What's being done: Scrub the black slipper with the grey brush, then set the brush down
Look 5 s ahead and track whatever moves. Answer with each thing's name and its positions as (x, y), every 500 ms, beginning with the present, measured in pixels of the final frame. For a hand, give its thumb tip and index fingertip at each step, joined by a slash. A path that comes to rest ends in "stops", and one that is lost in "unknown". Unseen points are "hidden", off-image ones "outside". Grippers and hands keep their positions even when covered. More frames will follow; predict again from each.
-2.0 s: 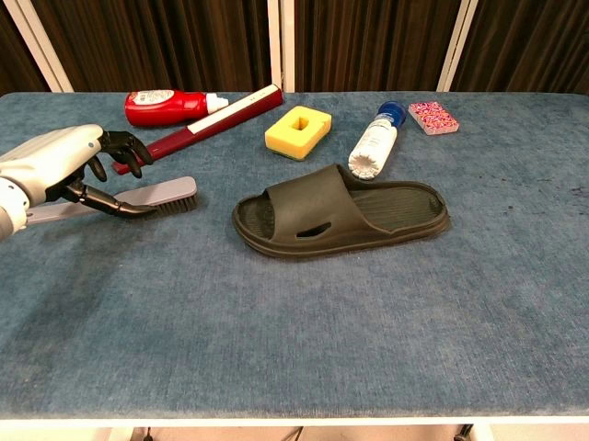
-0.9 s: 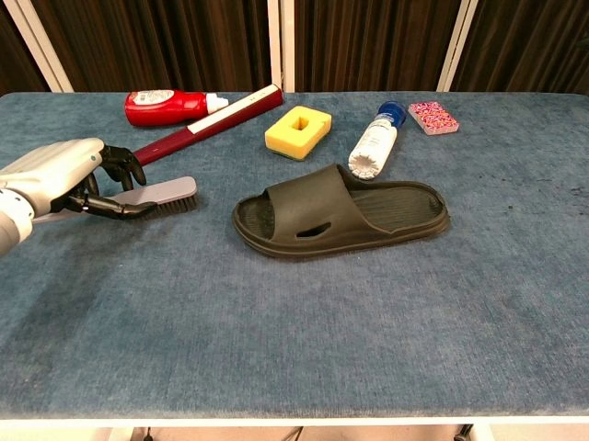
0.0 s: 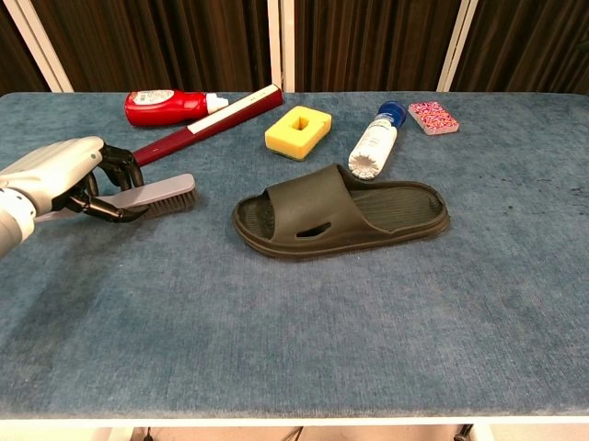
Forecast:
grey brush: (106, 202) (115, 192) (117, 181) (110, 166) (98, 160) (115, 155) (160, 129) (192, 121) (220, 132) (254, 150) (280, 169)
left robot hand: (147, 209)/(141, 186) (146, 207)/(146, 181) (149, 197)/(148, 170) (144, 179)/(142, 151) (136, 173)/(136, 143) (139, 178)/(150, 141) (185, 151)/(192, 114) (221, 142)/(225, 106) (245, 157)/(253, 122) (277, 177)/(286, 144) (295, 193)/(312, 164)
right robot hand: outside outside outside outside outside outside (574, 186)/(509, 143) (517, 226)/(451, 197) (499, 246)/(432, 216) (495, 249)/(431, 218) (496, 251)/(432, 222)

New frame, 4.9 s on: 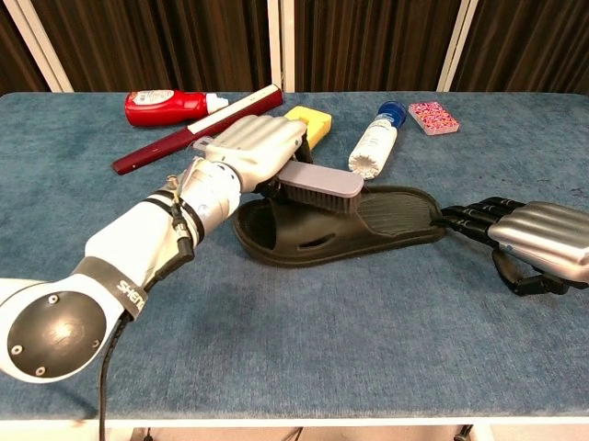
grey brush: (280, 169) (284, 166) (239, 131) (256, 113) (274, 124) (250, 113) (238, 102) (249, 125) (199, 86) (167, 67) (104, 125)
black slipper: (337, 221) (335, 217) (335, 215) (334, 209) (334, 210) (335, 211) (335, 206) (335, 206) (335, 207) (333, 215) (327, 218)
left robot hand: (295, 193)/(311, 164) (295, 190)/(315, 164) (256, 157)/(268, 131) (274, 142)/(288, 108) (291, 156)/(307, 123) (269, 144)/(283, 117) (257, 133)/(272, 106) (267, 156)/(283, 130) (221, 119)/(233, 92) (190, 98)/(202, 62) (134, 154)/(145, 119)
right robot hand: (496, 251)/(432, 221) (496, 253)/(431, 223) (496, 253)/(431, 223) (496, 253)/(431, 223) (495, 253)/(431, 223) (496, 253)/(432, 224) (497, 253)/(432, 224) (497, 252)/(431, 224) (496, 251)/(431, 223) (493, 247)/(431, 217) (525, 140)/(459, 80)

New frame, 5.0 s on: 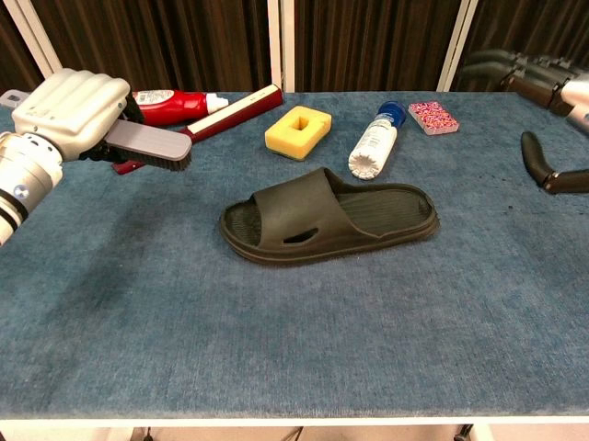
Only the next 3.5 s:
grey brush: (100, 129) (74, 172) (78, 202) (79, 212) (85, 216) stops
left robot hand: (130, 158)/(142, 123) (104, 196)/(114, 164) (110, 224)/(120, 189) (113, 223)/(114, 187) (128, 216)/(116, 184) (139, 222)/(128, 177) (148, 224)/(147, 142) (150, 215)/(144, 129)

